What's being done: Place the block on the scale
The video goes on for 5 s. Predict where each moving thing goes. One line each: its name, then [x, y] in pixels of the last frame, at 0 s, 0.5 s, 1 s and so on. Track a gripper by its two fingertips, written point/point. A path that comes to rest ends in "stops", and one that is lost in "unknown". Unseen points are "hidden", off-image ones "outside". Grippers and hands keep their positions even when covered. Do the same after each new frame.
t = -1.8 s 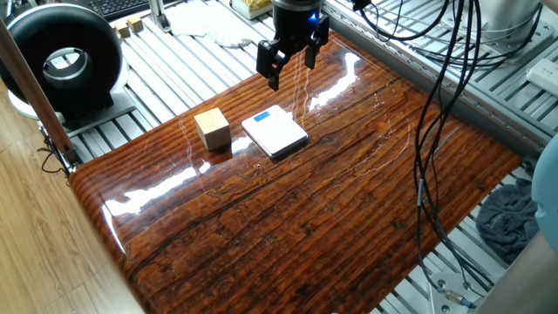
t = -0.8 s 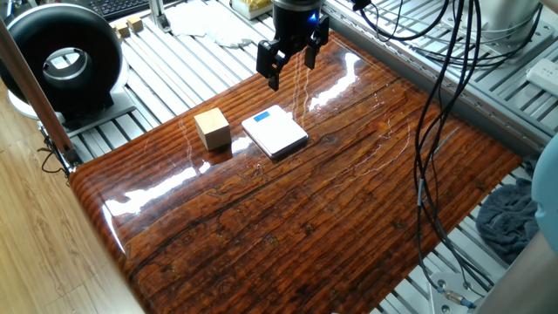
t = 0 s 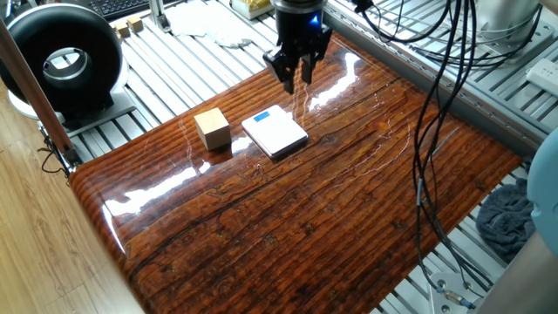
gripper: [298, 88]/[299, 88] [300, 90]/[300, 89] [295, 88]/[295, 88] [287, 84]/[287, 84] [268, 83]/[269, 83] [254, 91]/[254, 91] [248, 93]/[249, 93] [252, 94]/[252, 94] [259, 98]/[259, 98] [251, 102]/[251, 102] [234, 99]/[234, 99]

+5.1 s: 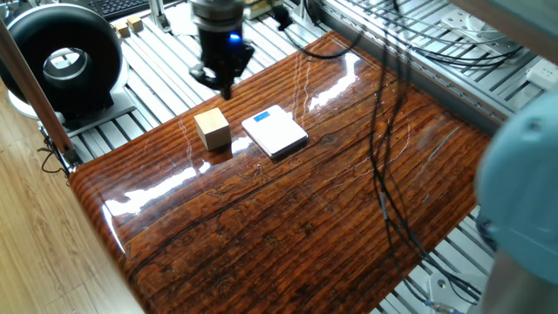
gripper: [227, 98]/[228, 97] [203, 97]/[212, 94] [182, 99]/[213, 92] [184, 98]/[218, 90] [187, 97]/[221, 89] [187, 97]/[220, 88] [184, 94]/[214, 85] [186, 93]/[214, 84] [190, 100]/[218, 91] [193, 109]/[221, 98] [187, 108]/[218, 97]

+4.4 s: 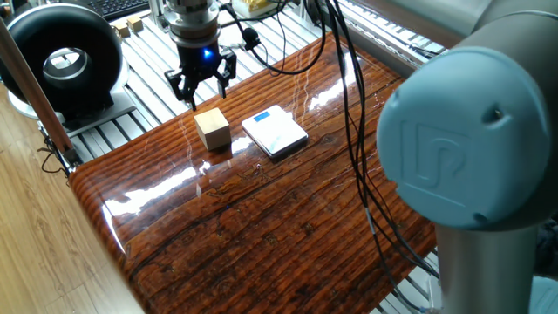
gripper: [194, 107]/[222, 96] [187, 109]/[218, 98] [186, 109]/[217, 99] [186, 108]/[216, 97] [192, 108]/[217, 97] [192, 107]/[217, 97] [186, 114]/[216, 104] [193, 119]/[222, 108] [195, 124]/[223, 114] [200, 129]/[225, 120] [214, 126]/[217, 125]

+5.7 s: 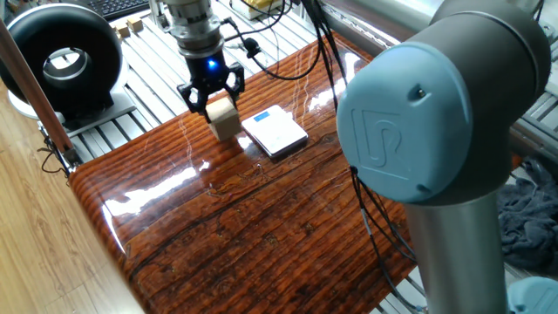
wooden block: [223, 120] [234, 119] [239, 119] [245, 120] [247, 120] [245, 118] [245, 116] [246, 115] [250, 114] [262, 114] [271, 120]
gripper: [223, 117]/[223, 117] [234, 116]/[234, 116] [239, 118]/[240, 117] [243, 118]/[244, 117] [247, 118]/[248, 118] [242, 115]/[242, 115] [236, 109]/[236, 109] [243, 110]/[243, 109] [252, 111]/[252, 111] [263, 113]/[263, 112] [265, 122]/[279, 112]

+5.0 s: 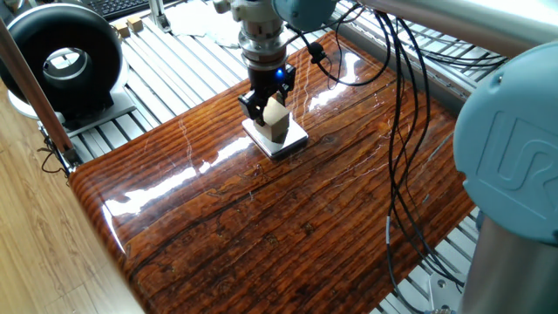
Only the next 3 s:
gripper: [265, 122]/[278, 112] [261, 126]/[284, 107] [256, 125]/[282, 105] [255, 122]/[281, 103] [257, 118]/[282, 100] [268, 106]/[268, 106] [259, 102]/[260, 102]

